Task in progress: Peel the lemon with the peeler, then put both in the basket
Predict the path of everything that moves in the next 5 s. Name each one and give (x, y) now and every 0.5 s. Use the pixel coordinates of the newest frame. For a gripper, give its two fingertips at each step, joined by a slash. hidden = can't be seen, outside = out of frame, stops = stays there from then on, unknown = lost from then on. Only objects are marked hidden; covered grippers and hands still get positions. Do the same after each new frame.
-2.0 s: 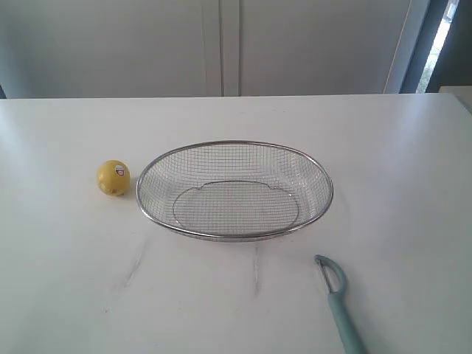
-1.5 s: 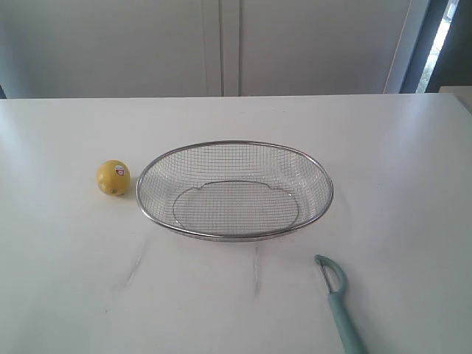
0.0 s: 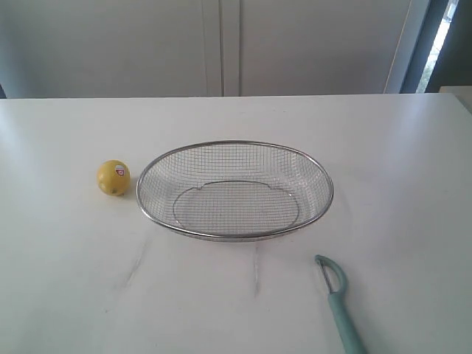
teal peeler: (341, 309) (341, 309) (341, 309) (341, 309) (341, 309) (341, 309) (341, 309) (341, 309) (338, 309) (340, 311) (349, 294)
robot's right gripper: outside (440, 226)/(440, 226) (385, 297)/(385, 297) (333, 320)/(344, 315) (318, 308)/(352, 296) (325, 322)/(358, 311) (324, 328)/(356, 317) (320, 329)/(352, 319) (320, 329)/(350, 320) (327, 334)/(345, 329) (346, 307)/(365, 300)

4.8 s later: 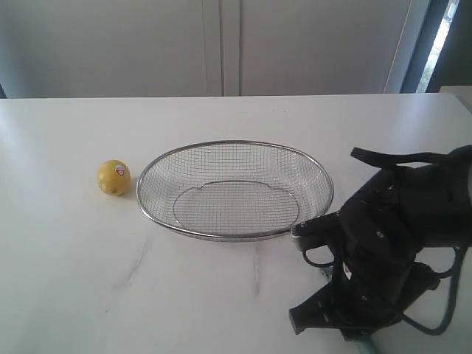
teal peeler: (348, 312) (351, 268) (354, 224) (358, 180) stops
robot's left gripper: outside outside outside outside outside outside outside outside outside outside (59, 96)/(63, 96)
robot's right gripper: (342, 337)/(361, 331) (345, 228)/(365, 220) (341, 188)/(355, 184) stops

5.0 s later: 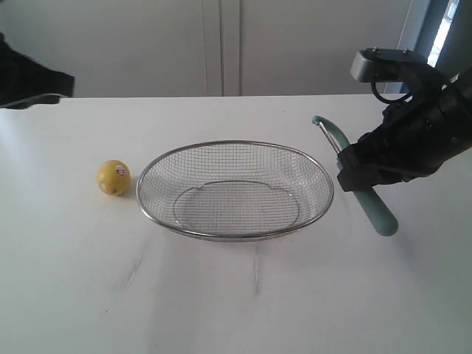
yellow lemon: (114, 178) (114, 178) (114, 178) (114, 178) (114, 178) (114, 178) (115, 178) (115, 178) (114, 179) (101, 165) (62, 118)
robot's left gripper: (59, 96)/(63, 96) (116, 137)/(119, 137) (92, 139)/(137, 133) (97, 168)/(141, 163) (99, 177)/(142, 173) (101, 183)/(143, 179) (101, 184)/(143, 179) (102, 190)/(144, 185) (106, 186)/(142, 182) (96, 173)/(134, 171) (52, 117)/(96, 124)

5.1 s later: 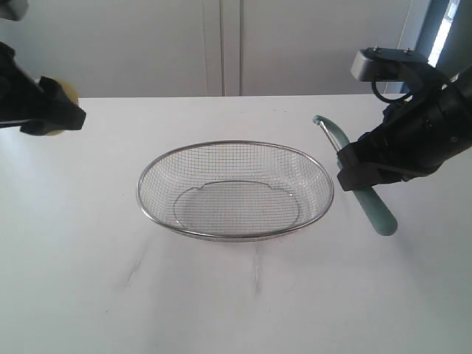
yellow lemon: (53, 107) (91, 149) (93, 122) (99, 124) (122, 133) (134, 140) (134, 139) (133, 140) (138, 148) (139, 150) (144, 158)
teal peeler: (358, 178) (358, 178) (358, 178) (355, 179) (335, 194) (287, 236) (217, 246) (198, 244) (194, 245) stops
robot's left gripper: (41, 110)/(86, 119) (109, 125)/(128, 190) (102, 104)/(132, 147) (105, 104)/(134, 145) (135, 124)/(159, 159) (145, 130)/(165, 165) (147, 130)/(166, 166) (145, 130)/(166, 165) (150, 139)/(170, 172) (150, 141)/(170, 175) (154, 152)/(174, 184)
robot's right gripper: (341, 185)/(356, 182) (341, 185)/(356, 182) (341, 185)/(356, 182) (341, 185)/(356, 182) (320, 192)/(335, 192) (269, 246)/(282, 248) (199, 246)/(214, 248) (178, 242)/(193, 248) (173, 242)/(188, 249) (172, 238)/(186, 245) (171, 237)/(186, 245)

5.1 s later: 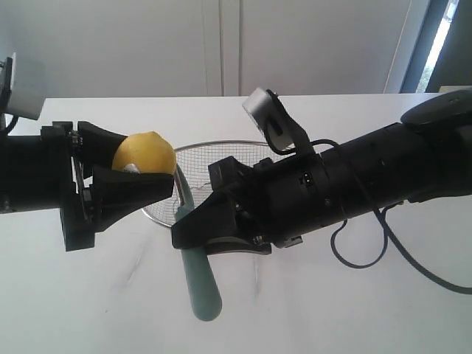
yellow lemon: (145, 160) (145, 156) (145, 146) (145, 148) stops
teal peeler: (192, 242) (190, 228) (193, 209) (193, 206) (207, 190) (225, 172) (246, 199) (202, 226) (197, 220) (224, 202) (250, 184)
robot's left gripper: (154, 153)/(174, 184) (156, 149)/(175, 180) (157, 141)/(176, 171) (157, 143)/(176, 174) stops
robot's right gripper: (171, 237)/(186, 245) (169, 220)/(184, 227) (172, 208)/(187, 215) (174, 204)/(189, 211) (186, 182)/(200, 189) (189, 148)/(204, 155) (236, 216)/(252, 220) (183, 220)/(195, 229) (172, 211)/(183, 221) (170, 194)/(180, 204) (164, 128)/(175, 139)

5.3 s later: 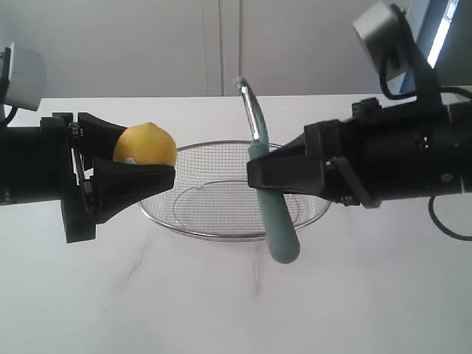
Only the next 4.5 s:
teal peeler: (268, 173) (235, 228) (196, 249) (189, 232) (187, 204) (187, 175) (234, 166) (277, 199) (242, 242) (203, 243)
robot's right gripper: (245, 174)/(258, 177) (219, 224)/(230, 233) (179, 242)/(190, 252) (172, 226)/(182, 237) (170, 219)/(180, 229) (167, 174)/(178, 184) (223, 94)/(232, 107) (276, 212)/(289, 219) (219, 231)/(230, 241) (184, 238)/(196, 246)

